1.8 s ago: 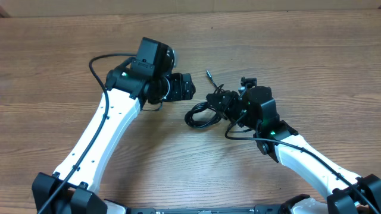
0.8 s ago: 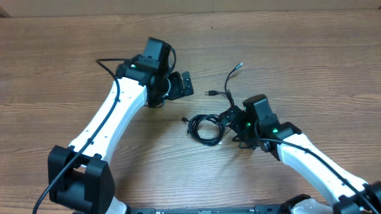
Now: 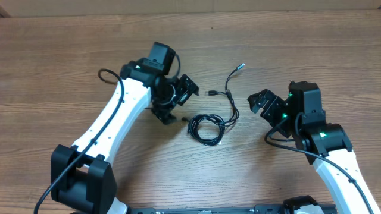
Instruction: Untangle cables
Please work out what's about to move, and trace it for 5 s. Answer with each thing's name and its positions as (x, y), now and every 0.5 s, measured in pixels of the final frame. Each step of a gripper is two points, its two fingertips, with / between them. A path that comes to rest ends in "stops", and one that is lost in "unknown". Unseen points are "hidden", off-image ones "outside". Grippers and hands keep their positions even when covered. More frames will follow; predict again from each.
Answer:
black cable bundle: (212, 121) (212, 121) (211, 105) (200, 84) (201, 81) (199, 81) (197, 82) (198, 92) (201, 104) (202, 109) (206, 117)
robot's left gripper: (180, 119)/(198, 95) (205, 129)/(213, 113) (210, 98)/(210, 97) (206, 78)/(206, 78) (205, 75)/(206, 74) (200, 72)/(201, 71) (197, 69)/(197, 69) (191, 69)/(192, 67) (192, 83)/(198, 69) (176, 95)/(189, 80) (169, 100)/(190, 84)
robot's right gripper: (251, 99)/(272, 116) (251, 103)/(273, 119) (247, 105)/(270, 120) (231, 102)/(253, 101) (215, 106)/(232, 93) (199, 106)/(217, 90) (209, 98)/(209, 98) (199, 106)/(199, 106) (205, 112)/(205, 112) (208, 108)/(208, 108) (201, 107)/(215, 111)

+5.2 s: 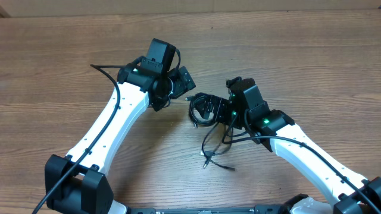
black cable bundle: (208, 121) (208, 121) (210, 121) (210, 121) (205, 116) (201, 111) (201, 99) (203, 88) (201, 80) (198, 74) (192, 78)
robot's left gripper: (166, 100)/(190, 84) (161, 107)/(183, 98) (171, 108)/(187, 100) (183, 121)/(199, 117) (189, 115)/(189, 115) (184, 98)/(184, 98) (186, 85)/(186, 85) (190, 78)/(190, 78) (183, 69)/(183, 69) (182, 66)/(182, 66) (174, 58)/(174, 58)
robot's right gripper: (197, 106)/(220, 113) (198, 107)/(220, 113) (218, 91)/(239, 101) (225, 93)/(246, 105) (224, 88)/(245, 100) (214, 96)/(235, 105) (211, 97)/(233, 105) (205, 102)/(212, 104) (202, 94)/(220, 96) (206, 99)/(207, 98) (200, 112)/(200, 112)

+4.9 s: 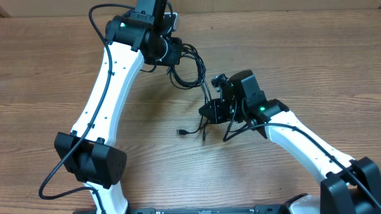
black cable bundle: (190, 77) (199, 79) (206, 78) (208, 77) (208, 69) (212, 67) (212, 73) (203, 80) (201, 85) stops
robot's left gripper: (174, 58)/(175, 58) (187, 62)/(187, 62) (195, 65)/(196, 65) (207, 68)/(207, 68) (216, 65)/(217, 65) (195, 51)/(195, 51) (194, 51)/(194, 51) (187, 49)/(187, 49) stops
robot's right gripper: (201, 111)/(201, 111) (198, 104)/(198, 104) (215, 75)/(215, 75) (215, 70)/(215, 70) (213, 68)/(213, 68) (245, 78)/(248, 81) (247, 77)/(262, 90) (228, 85)/(243, 90) (198, 91)/(208, 83) (185, 82)/(190, 77) (188, 71)/(190, 69)

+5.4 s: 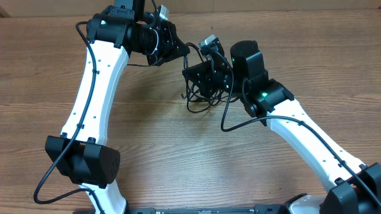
black cable bundle: (202, 85) (202, 85) (201, 84) (194, 77) (191, 76) (202, 76) (207, 75) (210, 73) (221, 69) (224, 81) (218, 96)
robot's left gripper: (188, 51)/(188, 51) (188, 52)/(188, 51) (186, 54)/(186, 54) (187, 54)/(187, 54) (187, 54)/(187, 54) (163, 60)/(177, 51) (186, 57)/(202, 51) (213, 72)/(227, 69) (205, 87)/(217, 84) (189, 90)/(198, 89) (189, 90)/(197, 90)
robot's right gripper: (185, 71)/(186, 71) (186, 71)/(186, 70) (187, 69)/(189, 68) (191, 67)/(196, 65) (190, 65)/(190, 65) (215, 61)/(215, 61) (217, 58)/(217, 58) (214, 44)/(214, 44) outside outside (322, 47)/(333, 56)

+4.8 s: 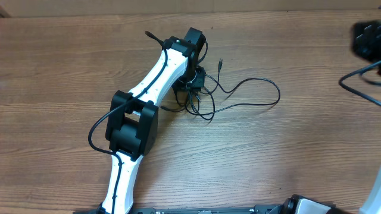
black cable bundle: (218, 96) (218, 96) (218, 96) (217, 95) (215, 93) (213, 91) (209, 98) stops
robot's left gripper: (189, 90)/(197, 90) (189, 90)/(197, 90) (189, 90)/(197, 90) (189, 90)/(197, 90) (188, 90)/(196, 90) (177, 92)/(185, 92) stops
robot's right gripper: (360, 25)/(370, 30) (279, 69)/(294, 94) (254, 86)/(263, 113) (225, 78)/(232, 104) (219, 92)/(219, 92) (267, 67)/(268, 68) (236, 89)/(241, 95) (209, 88)/(216, 101) (210, 87)/(214, 103) (224, 90)/(237, 112) (223, 100)/(244, 114)

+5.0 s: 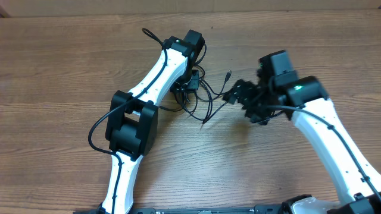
black cable bundle: (207, 99) (208, 99) (211, 98) (214, 97) (209, 97) (204, 97) (204, 100) (208, 104) (211, 104) (214, 104) (215, 104)
robot's left gripper: (179, 91)/(187, 92) (179, 91)/(187, 92) (179, 91)/(187, 92) (171, 87)/(179, 88) (169, 87)/(177, 87) (169, 87)/(177, 87) (168, 87)/(177, 88) (171, 90)/(180, 91) (172, 90)/(180, 92) (173, 90)/(181, 92) (168, 92)/(184, 95)
robot's right gripper: (223, 100)/(244, 114) (211, 109)/(226, 116) (217, 113)/(217, 113) (317, 81)/(317, 81) (280, 78)/(280, 78) (232, 81)/(234, 82) (208, 81)/(217, 81) (205, 87)/(214, 81) (200, 91)/(207, 84) (208, 83)/(208, 83) (262, 56)/(262, 56)

